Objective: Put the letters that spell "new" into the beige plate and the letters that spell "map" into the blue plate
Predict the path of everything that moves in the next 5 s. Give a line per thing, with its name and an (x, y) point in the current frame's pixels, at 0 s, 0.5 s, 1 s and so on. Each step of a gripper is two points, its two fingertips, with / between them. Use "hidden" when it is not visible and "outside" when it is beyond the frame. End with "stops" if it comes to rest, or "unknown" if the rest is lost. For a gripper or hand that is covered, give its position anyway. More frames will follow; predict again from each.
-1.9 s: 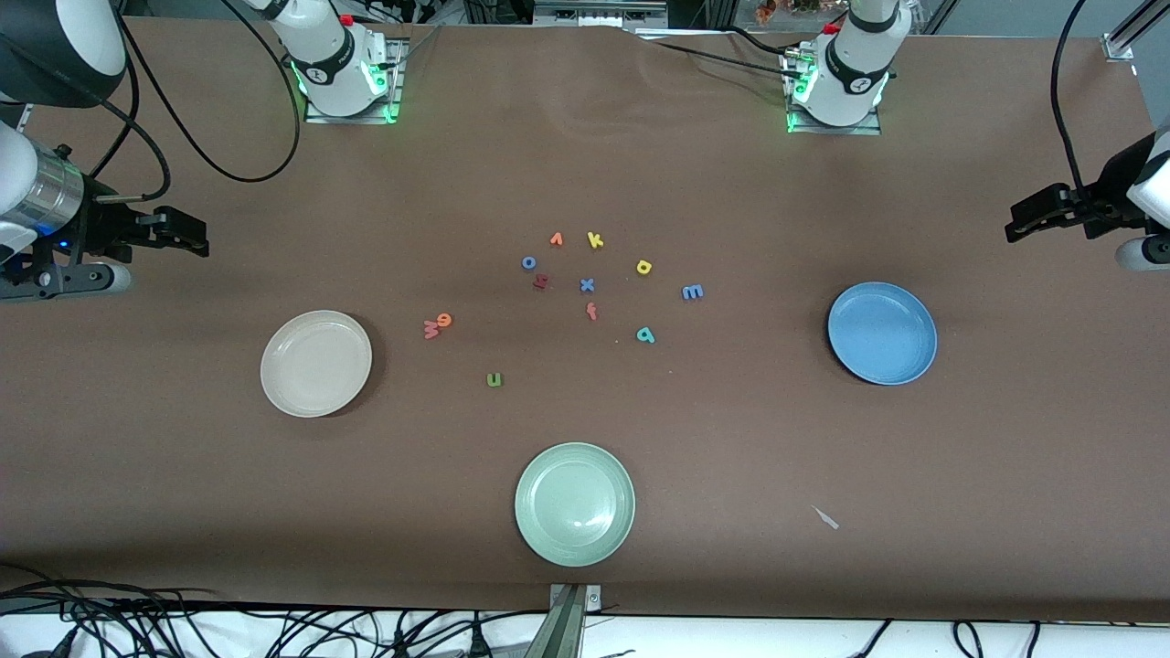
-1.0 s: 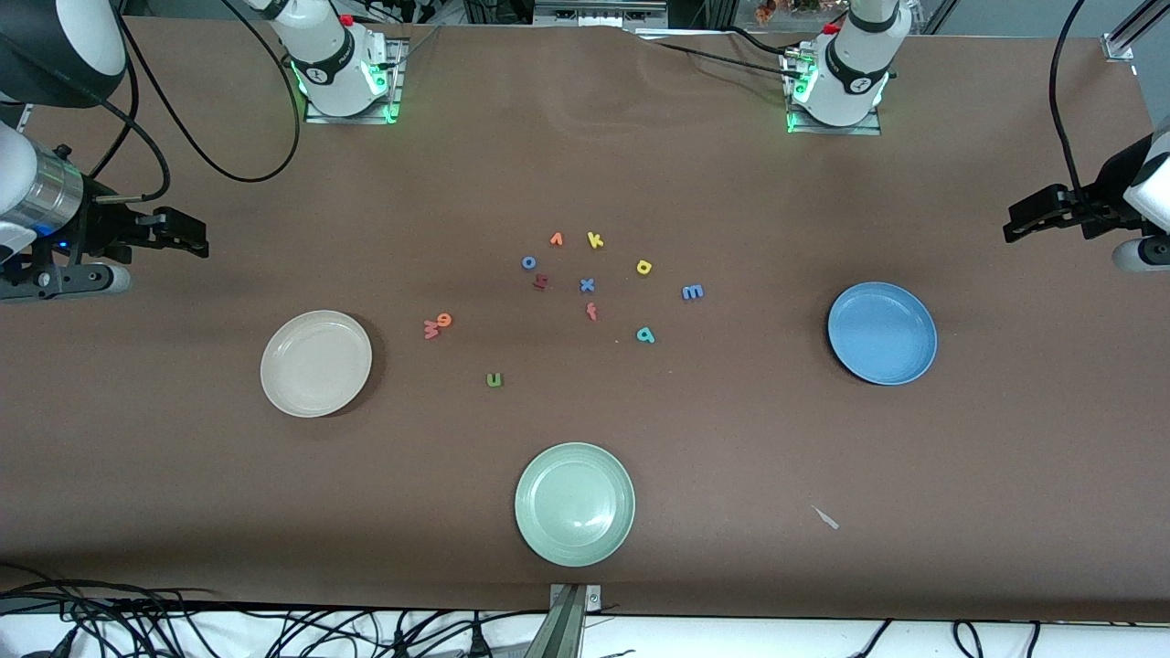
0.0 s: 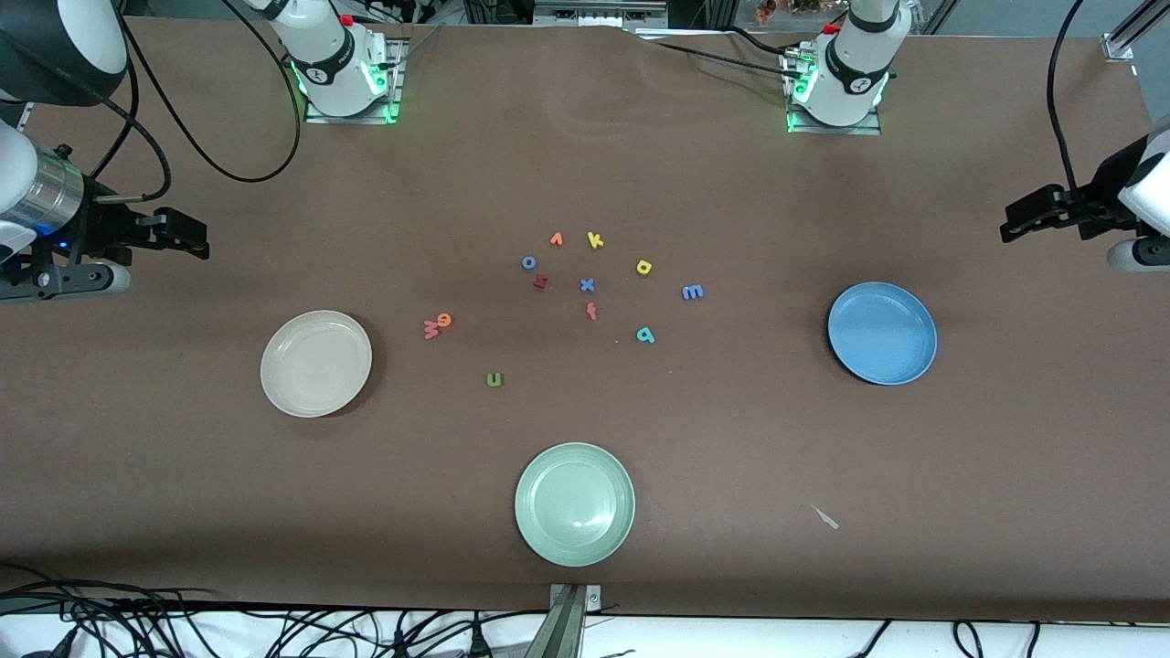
robot's left gripper: (1005, 234)/(1078, 232) (1004, 234)/(1078, 232) (1004, 234)/(1077, 232) (1003, 235)/(1076, 232) (1001, 237)/(1074, 234) (1000, 237)/(1073, 235) (999, 238)/(1071, 236) (999, 238)/(1071, 236) (999, 238)/(1071, 236) (996, 240)/(1068, 238) (960, 256)/(1028, 257)
robot's right gripper: (134, 259)/(204, 253) (134, 259)/(204, 253) (135, 259)/(205, 253) (135, 259)/(205, 253) (135, 259)/(205, 253) (135, 259)/(205, 253) (135, 259)/(205, 253) (136, 258)/(206, 252) (136, 258)/(206, 252) (158, 259)/(226, 251) (219, 286)/(282, 278)

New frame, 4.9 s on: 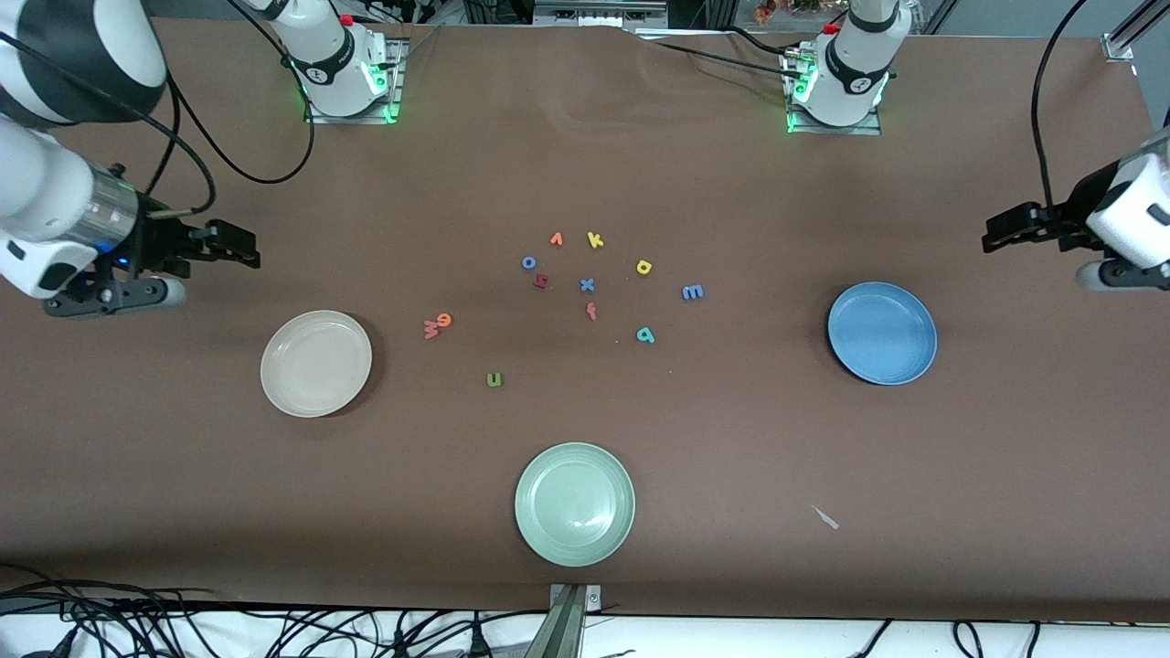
robot's left gripper: (984, 246)/(1055, 245) (820, 295)/(882, 296) (674, 344)/(725, 333) (630, 359)/(673, 340) (621, 351)/(658, 333) (623, 342)/(648, 331) (630, 339)/(646, 332) (645, 334)/(658, 329) (738, 320)/(753, 319) (834, 312)/(850, 314) (858, 312)/(874, 314)
robot's right gripper: (193, 273)/(257, 264) (302, 313)/(360, 309) (361, 315)/(413, 317) (390, 318)/(439, 323) (397, 326)/(444, 331) (401, 328)/(447, 332) (407, 327)/(447, 331) (411, 329)/(446, 332) (418, 333)/(436, 334) (419, 333)/(433, 334) (389, 338)/(403, 338)

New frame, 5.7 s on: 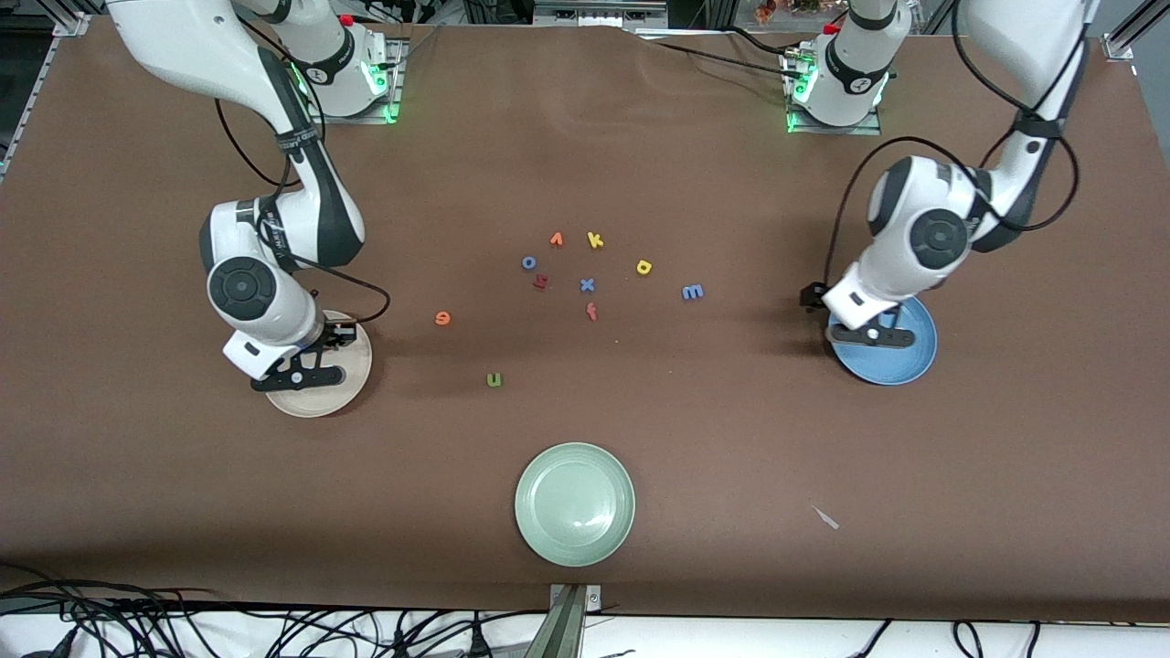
orange letter e: (444, 320) (444, 320) (444, 320) (444, 320) (444, 320) (444, 320) (444, 320) (443, 320) (429, 323) (366, 331) hidden
robot's left gripper: (807, 308)/(856, 312) (709, 286)/(756, 292) (633, 258)/(678, 260) (627, 272)/(667, 271) (630, 270)/(658, 269) (634, 268)/(655, 267) (638, 268)/(652, 268) (693, 292)/(709, 292) (807, 314)/(824, 318) (864, 312)/(880, 318) (832, 313)/(875, 329)
robot's right gripper: (317, 348)/(332, 346) (302, 351)/(335, 347) (336, 345)/(373, 344) (398, 331)/(433, 334) (418, 323)/(452, 327) (421, 319)/(454, 324) (424, 318)/(456, 323) (433, 318)/(457, 321) (434, 320)/(448, 322) (344, 330)/(360, 329) (290, 341)/(307, 339)

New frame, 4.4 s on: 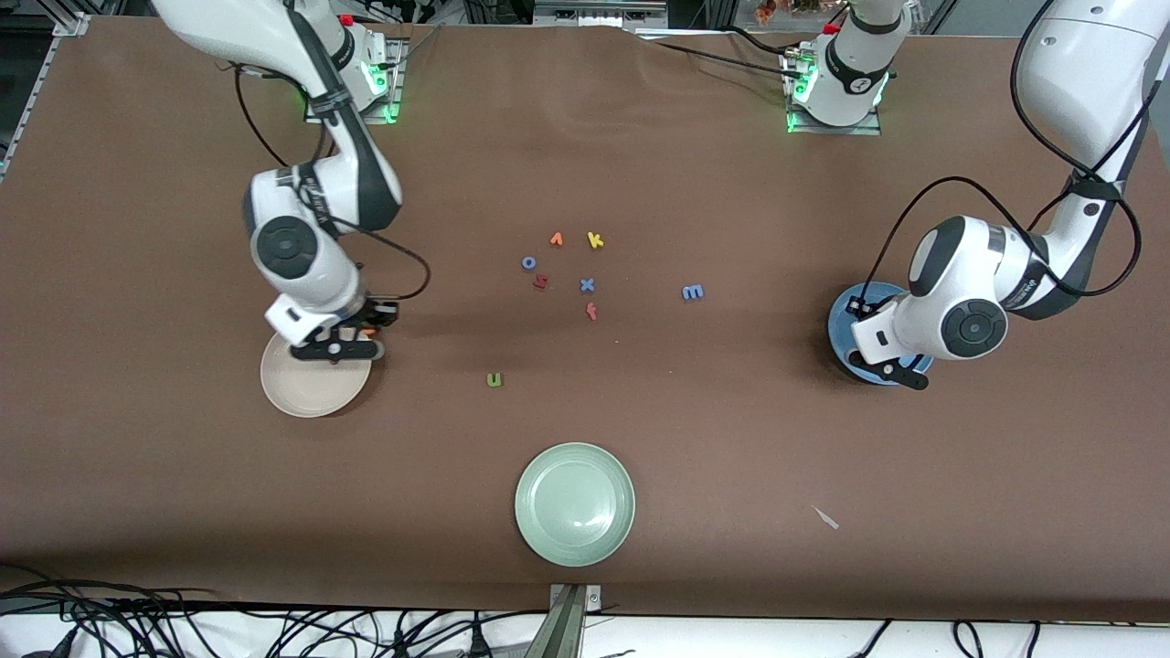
orange letter e: (366, 331) hidden hidden hidden (305, 347) (305, 347) (305, 347) (305, 347) (305, 347) hidden hidden
robot's left gripper: (863, 313)/(878, 319) (842, 314)/(880, 328) (766, 312)/(813, 332) (701, 306)/(749, 312) (668, 290)/(713, 283) (670, 296)/(712, 283) (672, 296)/(702, 287) (677, 296)/(698, 289) (678, 296)/(698, 291) (702, 305)/(722, 300) (791, 313)/(813, 313)
robot's right gripper: (361, 327)/(376, 327) (293, 341)/(309, 339) (284, 344)/(320, 339) (352, 349)/(388, 348) (448, 368)/(487, 367) (473, 377)/(512, 375) (482, 378)/(518, 375) (492, 381)/(507, 379) (464, 385)/(478, 383) (374, 376)/(388, 373) (324, 356)/(338, 353)

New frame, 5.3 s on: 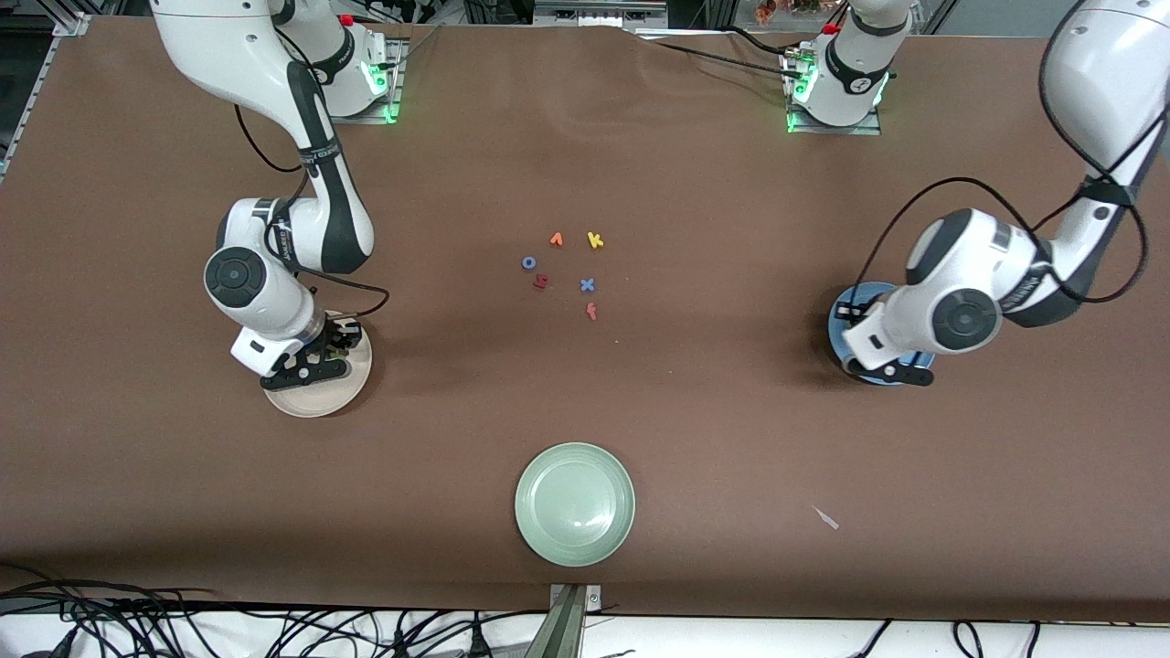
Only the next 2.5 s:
robot's left gripper: (852, 314)/(874, 318) (870, 316)/(921, 325) (933, 317)/(993, 319) (963, 301)/(1022, 290) (1000, 247)/(1072, 239) (1001, 247)/(1073, 241)
robot's right gripper: (329, 354)/(345, 351) (313, 356)/(357, 348) (297, 348)/(348, 344) (221, 325)/(285, 323) (139, 294)/(206, 292) (130, 254)/(197, 250)

